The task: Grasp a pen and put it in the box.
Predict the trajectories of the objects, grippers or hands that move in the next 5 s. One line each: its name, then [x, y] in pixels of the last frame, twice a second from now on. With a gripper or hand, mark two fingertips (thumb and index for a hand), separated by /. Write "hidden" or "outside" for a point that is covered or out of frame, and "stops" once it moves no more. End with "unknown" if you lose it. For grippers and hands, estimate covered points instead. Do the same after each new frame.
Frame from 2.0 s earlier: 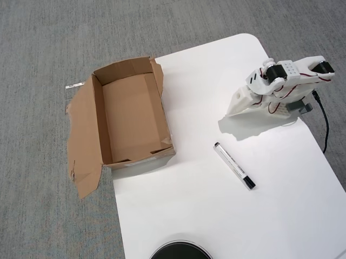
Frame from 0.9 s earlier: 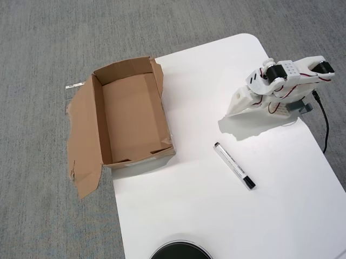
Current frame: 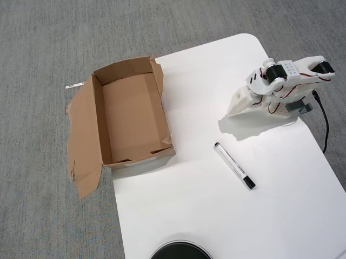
gripper: [230, 113]/[230, 113] [230, 113]/[230, 113] [230, 113]/[230, 113] [230, 113]/[230, 113] [234, 121]/[234, 121] [242, 124]/[242, 124] [245, 125]/[245, 125] [245, 137]/[246, 137] [246, 144]/[246, 143] [243, 148]/[244, 148] [242, 149]/[243, 149]

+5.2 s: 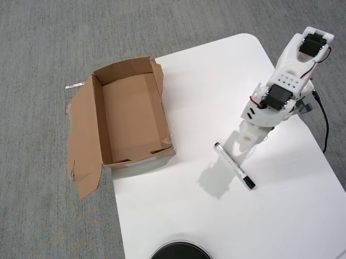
white marker pen with black cap: [235, 166] [235, 166] [235, 166] [235, 166] [235, 166] [234, 170] [231, 181] [236, 214] [242, 202] [247, 201] [249, 207]
human hand: outside outside outside outside outside outside [245, 195]/[243, 180] [256, 218]/[250, 204] [261, 209]/[257, 195] [265, 212]/[266, 199] [273, 220]/[271, 206]
gripper: [241, 151]/[242, 150] [240, 153]/[251, 141] [231, 168]/[242, 155] [229, 169]/[240, 157] [230, 168]/[241, 155] [230, 168]/[241, 155] [227, 174]/[238, 161] [228, 181]/[238, 168] [236, 190]/[244, 176] [251, 214]/[255, 197] [261, 229]/[263, 211]

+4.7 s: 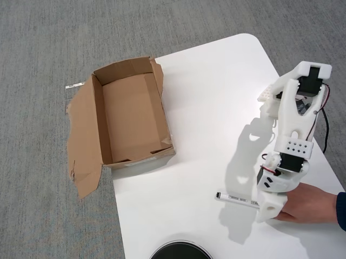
white marker pen with black cap: [247, 202] [250, 209] [255, 213] [262, 214] [237, 209] [217, 203] [215, 203] [215, 203] stops
human hand: [271, 216]/[269, 201] [273, 223]/[272, 208] [277, 227]/[276, 212] [285, 226]/[281, 211] [257, 228]/[260, 215] [254, 236]/[259, 221] [278, 239]/[281, 224] [298, 237]/[300, 225] [300, 236]/[303, 224] [300, 235]/[304, 223] [302, 234]/[305, 224]
gripper: [261, 224]/[263, 206] [260, 229]/[262, 211] [258, 228]/[260, 210] [262, 230]/[263, 211] [248, 225]/[252, 208] [245, 225]/[250, 208] [234, 224]/[240, 208] [208, 208]/[215, 194] [194, 196]/[204, 184] [199, 197]/[209, 184] [199, 200]/[208, 187]

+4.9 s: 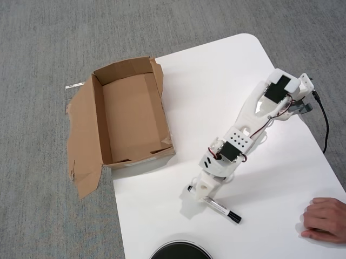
white marker pen with black cap: [215, 204] [210, 213] [210, 213] [227, 204] [239, 199] [224, 179] [223, 170] [218, 178] [220, 175] [220, 175] [209, 209]
human hand: [302, 234]/[305, 224] [304, 233]/[307, 223] [256, 228]/[256, 205] [249, 216]/[247, 200] [254, 209]/[254, 196] [237, 194]/[241, 179] [295, 193]/[304, 186] outside outside outside outside
gripper: [198, 199]/[207, 186] [192, 214]/[199, 202] [191, 215]/[199, 203] [192, 214]/[200, 202] [197, 199]/[205, 188] [212, 178]/[221, 167] [220, 169]/[228, 158] [229, 176]/[235, 163] [230, 182]/[235, 169] [228, 188]/[233, 175] [228, 187]/[229, 185]

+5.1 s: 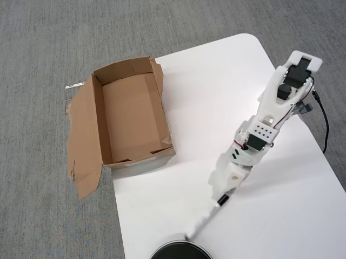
white marker pen with black cap: [207, 217] [221, 223] [221, 222] [232, 181] [232, 180] [231, 181] [230, 182] [229, 184] stops
human hand: outside outside [270, 236]/[260, 214] [244, 194]/[245, 181] outside outside outside outside outside outside outside
gripper: [228, 186]/[229, 186] [228, 186]/[229, 186] [226, 187]/[232, 172] [218, 180]/[226, 166] [218, 171]/[228, 158] [224, 175]/[232, 161] [233, 182]/[238, 166] [241, 187]/[245, 170] [244, 190]/[247, 172] [235, 188]/[236, 170] [231, 172]/[232, 151]

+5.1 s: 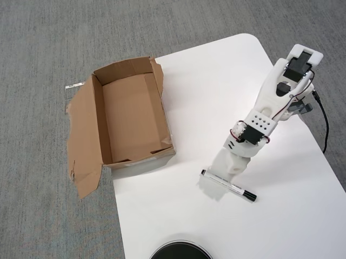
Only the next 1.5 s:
gripper: [230, 172]/[231, 151] [228, 177]/[229, 155] [230, 184]/[229, 162] [232, 185]/[231, 163]

